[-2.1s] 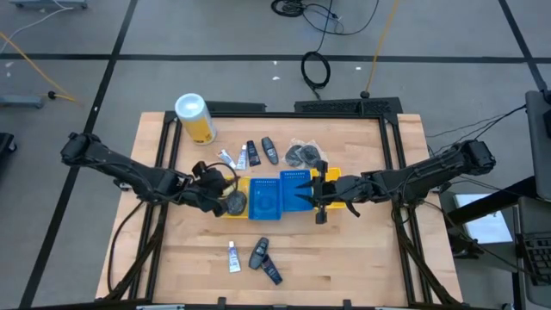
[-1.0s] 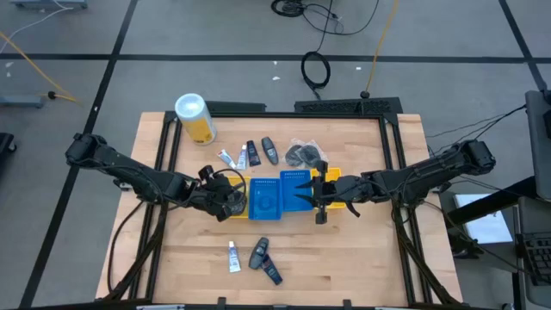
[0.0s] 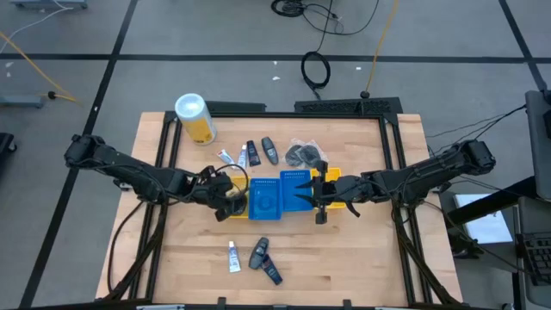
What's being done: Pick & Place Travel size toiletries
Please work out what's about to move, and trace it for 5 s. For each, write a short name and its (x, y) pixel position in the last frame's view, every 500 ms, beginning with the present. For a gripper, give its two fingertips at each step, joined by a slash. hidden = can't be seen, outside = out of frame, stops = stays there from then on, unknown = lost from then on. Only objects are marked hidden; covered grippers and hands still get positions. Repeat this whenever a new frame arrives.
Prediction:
robot's left gripper: (231, 188)/(235, 199) (221, 191)/(225, 201) (224, 180)/(227, 187) (242, 205)/(242, 214) (243, 232)/(244, 239) (237, 242)/(242, 246) (228, 238)/(234, 241) (226, 241)/(234, 243) (227, 243)/(235, 245) (228, 246)/(232, 247) (235, 244)/(236, 245)

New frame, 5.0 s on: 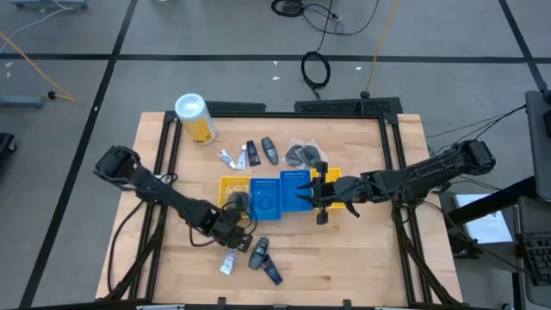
white toothpaste tube: (229, 260) hidden hidden (274, 170) (278, 166) (282, 164) (283, 164) (290, 166) (306, 173) (323, 180) (329, 184)
robot's left gripper: (236, 243)/(237, 244) (257, 227)/(258, 229) (270, 194)/(271, 196) (281, 165)/(283, 167) (286, 156)/(288, 158) (289, 158)/(290, 159) (289, 157)/(291, 160) (288, 159)/(290, 162) (277, 158)/(280, 162) (265, 156)/(268, 159) (264, 150)/(267, 153)
robot's right gripper: (296, 195)/(296, 189) (296, 197)/(296, 191) (296, 208)/(295, 202) (292, 191)/(293, 185) (289, 175)/(291, 170) (283, 173)/(284, 168) (284, 169)/(284, 169) (291, 168)/(291, 168) (309, 175)/(309, 175) (330, 185)/(330, 185) (335, 189)/(335, 189)

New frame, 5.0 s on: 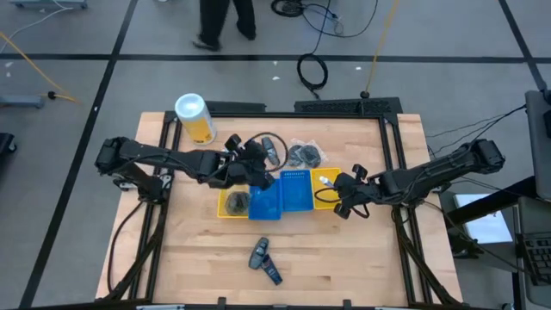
white toothpaste tube: (329, 183) (329, 188) (328, 193) stops
robot's left gripper: (265, 150)/(267, 153) (259, 145)/(261, 147) (248, 144)/(251, 146) (241, 146)/(244, 147) (242, 143)/(245, 145) (244, 150)/(248, 152) (240, 146)/(249, 151) (231, 143)/(242, 147) (233, 144)/(244, 146) (234, 148)/(244, 150) (239, 147)/(241, 147)
robot's right gripper: (335, 189)/(335, 189) (334, 192)/(335, 189) (328, 194)/(330, 188) (322, 194)/(324, 188) stops

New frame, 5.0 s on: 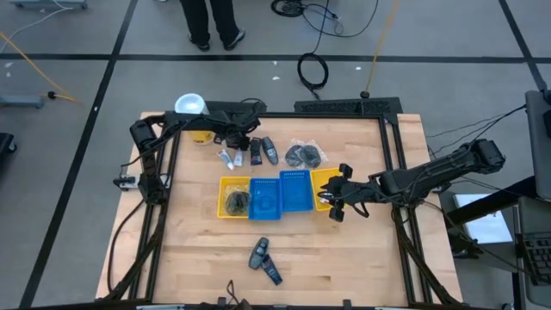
white toothpaste tube: (239, 155) (241, 153) (254, 149) (277, 153) (289, 170) (294, 173) (293, 168) stops
robot's left gripper: (239, 147)/(241, 147) (241, 146)/(243, 147) (257, 138)/(259, 139) (287, 146)/(288, 148) (296, 162)/(297, 165) (304, 165)/(305, 168) (301, 158)/(303, 161) (299, 154)/(301, 157) stops
robot's right gripper: (320, 194)/(321, 188) (320, 194)/(321, 188) (316, 194)/(317, 187) (308, 192)/(309, 185) (301, 187)/(303, 179) (297, 190)/(297, 182) (297, 181)/(299, 174) (295, 177)/(297, 170) (290, 173)/(293, 167) (291, 173)/(291, 173) (294, 170)/(294, 170)

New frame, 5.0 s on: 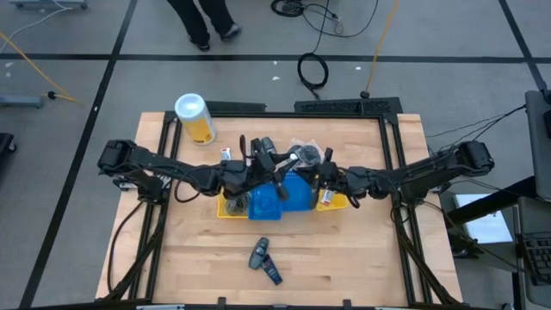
white toothpaste tube: (293, 165) (307, 169) (316, 177) (325, 184) (325, 192) (325, 198) stops
robot's left gripper: (296, 154)/(298, 158) (279, 150)/(284, 158) (271, 154)/(277, 162) (269, 155)/(275, 163) (268, 151)/(274, 159) (265, 150)/(271, 157) (250, 145)/(256, 150) (234, 152)/(241, 155) (228, 150)/(235, 152) (229, 150)/(236, 151) (230, 156)/(236, 157)
robot's right gripper: (294, 170)/(294, 170) (304, 169)/(304, 169) (324, 181)/(324, 181) (337, 192)/(337, 192) (337, 199)/(337, 198) (334, 201)/(335, 196) stops

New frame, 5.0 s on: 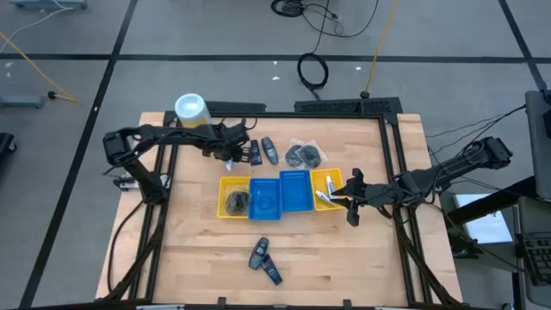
white toothpaste tube: (226, 159) (226, 159) (226, 159) (227, 159) (227, 159) (228, 159) hidden (269, 151) (285, 160) (292, 166) (296, 169)
robot's left gripper: (230, 156)/(236, 157) (228, 158)/(235, 159) (223, 159)/(234, 161) (222, 162)/(234, 164) (223, 166)/(233, 168) (227, 167)/(229, 167) (234, 157)/(236, 158) (272, 161)/(273, 163) (287, 170)/(288, 172) (295, 174)/(296, 176) (297, 175)/(298, 178)
robot's right gripper: (331, 199)/(332, 194) (331, 199)/(332, 194) (331, 199)/(332, 194) (331, 199)/(332, 194) (331, 199)/(332, 194) (331, 199)/(332, 194) (330, 198)/(331, 194) (325, 192)/(326, 187) (320, 179)/(321, 174) (309, 173)/(311, 168) (302, 167)/(304, 163)

